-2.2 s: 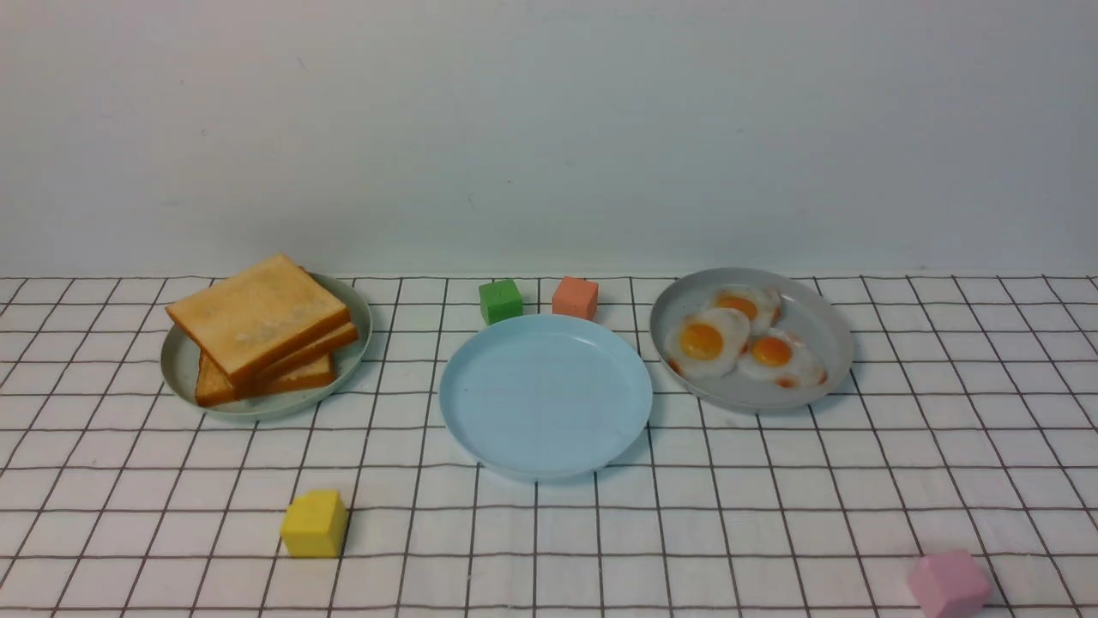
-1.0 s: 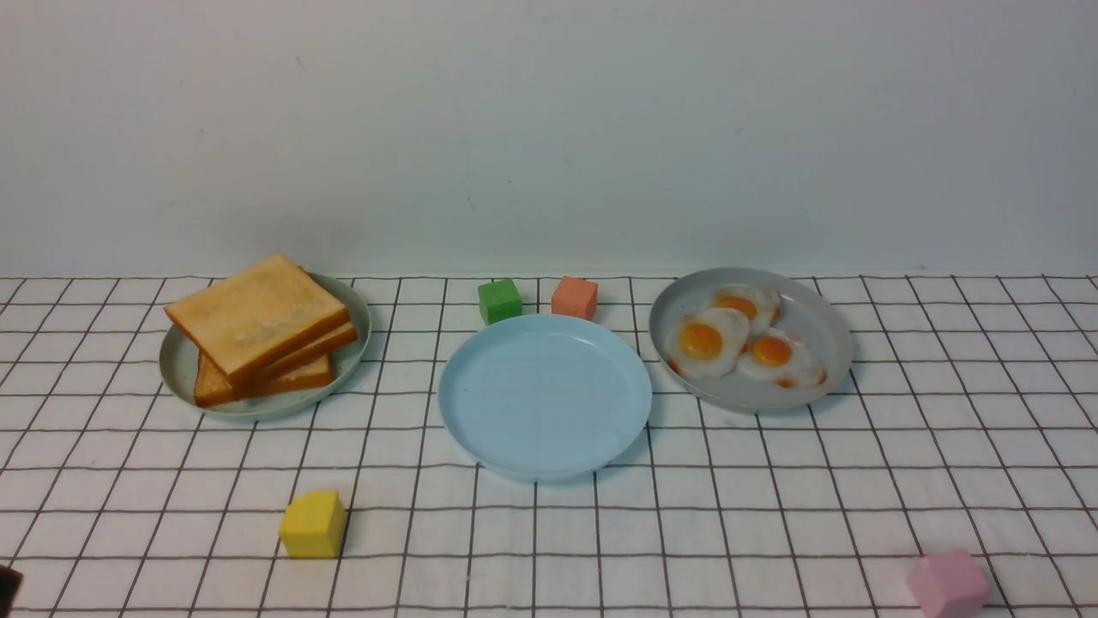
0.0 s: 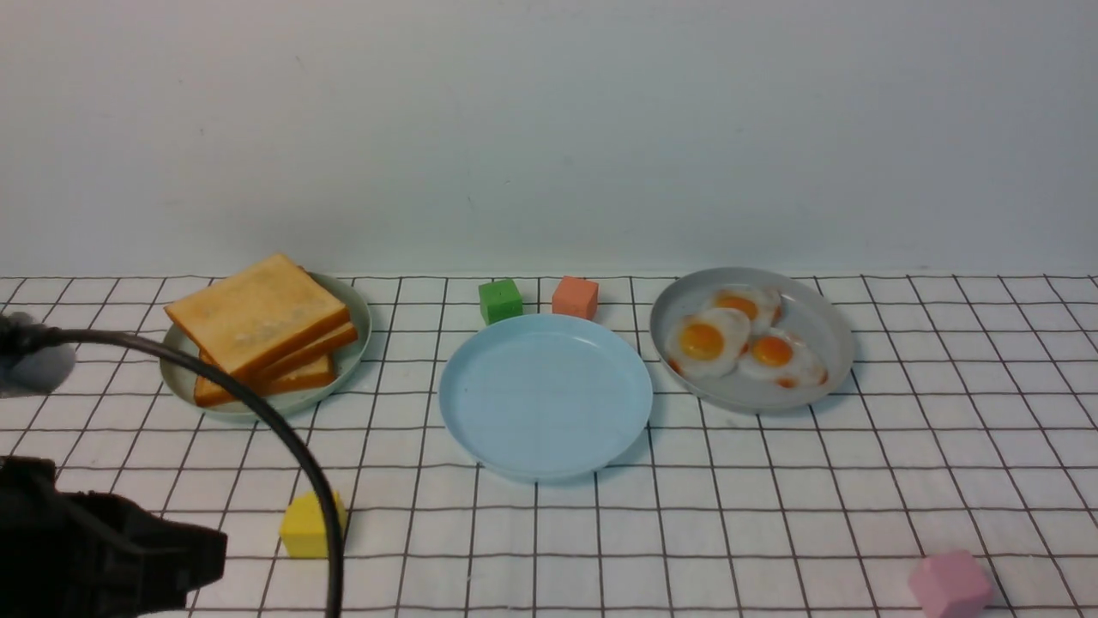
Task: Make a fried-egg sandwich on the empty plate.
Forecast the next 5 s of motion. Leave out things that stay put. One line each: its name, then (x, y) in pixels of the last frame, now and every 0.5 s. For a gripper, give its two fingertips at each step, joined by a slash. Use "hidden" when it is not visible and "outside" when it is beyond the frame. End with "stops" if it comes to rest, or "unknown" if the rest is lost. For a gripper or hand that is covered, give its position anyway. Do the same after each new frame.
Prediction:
toast slice: (259, 316) (259, 316) (259, 316) (259, 316) (259, 316) (258, 316) (241, 315) (432, 311) (505, 331) (530, 357) (554, 383)
robot's left gripper: (209, 555)/(209, 555) (280, 364)/(280, 364) (321, 362)/(321, 362) (281, 319)/(281, 319) (227, 327)/(265, 339) (228, 355)/(268, 372) (245, 358)/(247, 359) (414, 315)/(416, 316) (551, 395)/(553, 396) (511, 388)/(562, 421) (489, 255)/(489, 255)
robot's right gripper: outside outside (1035, 517)/(1037, 514) (1011, 447)/(1013, 443) (1017, 448)/(1020, 444) (1022, 443)/(1027, 437) (1025, 458)/(1031, 450) (1080, 432)/(1088, 424) outside outside (961, 331)/(972, 327)

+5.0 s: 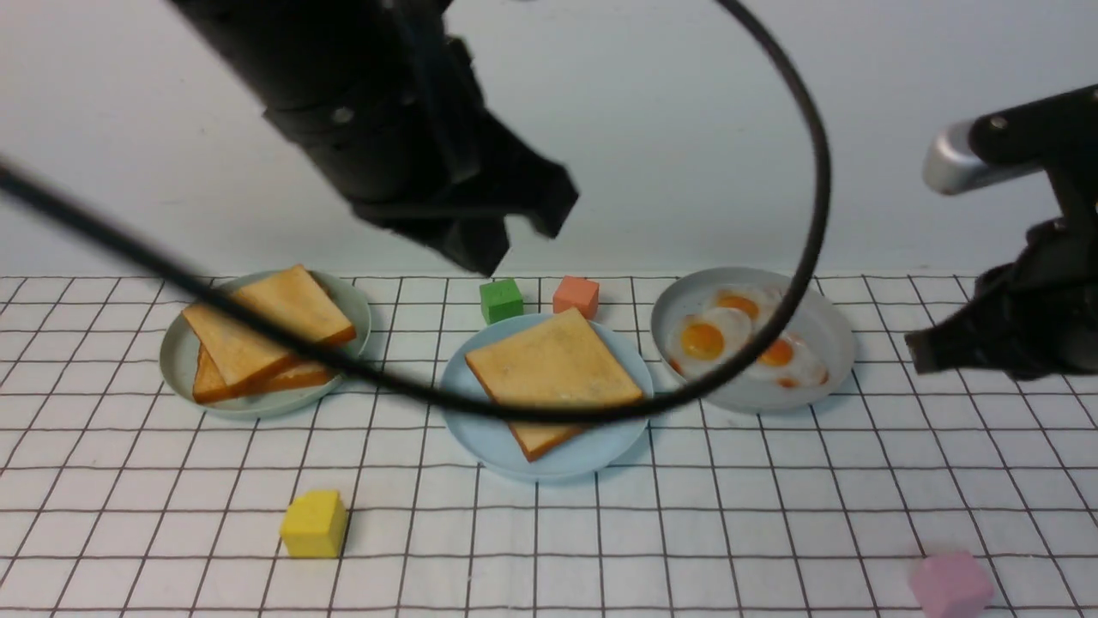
fried egg: (707, 342) (707, 342) (707, 342) (707, 342) (707, 342) (703, 341) (697, 340) (698, 330) (609, 335) (554, 347) (551, 369)
robot's left gripper: (489, 255)/(489, 255) (313, 490)/(313, 490) (304, 379)/(304, 379) (307, 370)/(307, 370) (307, 363)/(307, 363) (307, 362)/(307, 362) (307, 362)/(307, 362) (307, 362)/(307, 362) (259, 342)/(259, 342) (257, 356)/(257, 357) (258, 358)/(259, 359)
robot's right gripper: (961, 331)/(972, 327) (805, 313)/(823, 313) (718, 303)/(760, 306) (713, 311)/(756, 314) (715, 310)/(758, 313) (714, 323)/(751, 326) (725, 320)/(734, 321) (736, 294)/(745, 294) (669, 238)/(677, 240) (585, 306)/(593, 309) (574, 324)/(619, 339)

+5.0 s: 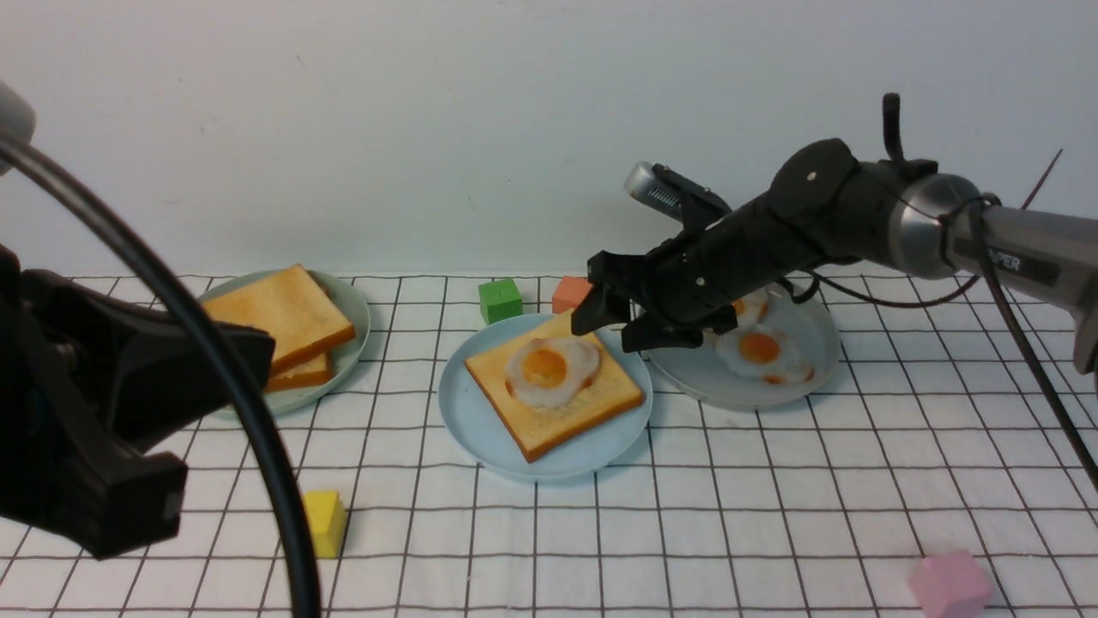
toast slice: (268, 330) (268, 330) (268, 330) (268, 330) (265, 324) (296, 292) (421, 308) (556, 357) (549, 366) stops
robot's left gripper: (258, 358)/(259, 359) (358, 458)/(358, 458) (272, 361)/(272, 361) (260, 332)/(299, 346) (265, 348)/(296, 366) (275, 336)/(277, 337) (539, 349)/(541, 351) (566, 388)/(568, 390) (562, 400)/(566, 405) (550, 362)/(586, 398) (418, 263)/(418, 263)
robot's right gripper: (574, 324)/(619, 339) (793, 277)/(798, 276) (973, 397)/(976, 396) (987, 419)/(990, 417) (979, 416)/(984, 413) (982, 414)/(988, 411) outside outside outside outside outside

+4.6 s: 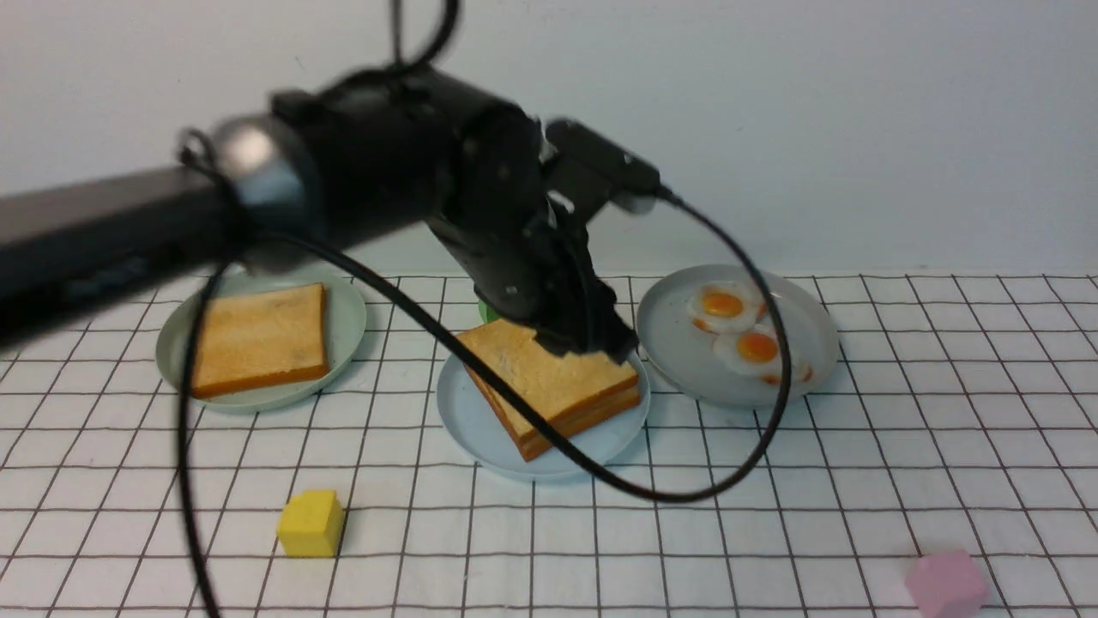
robot's left gripper: (553, 331)/(589, 361) (345, 345)/(345, 345) (126, 611)/(126, 611) outside outside outside outside outside outside (4, 582)/(4, 582) outside

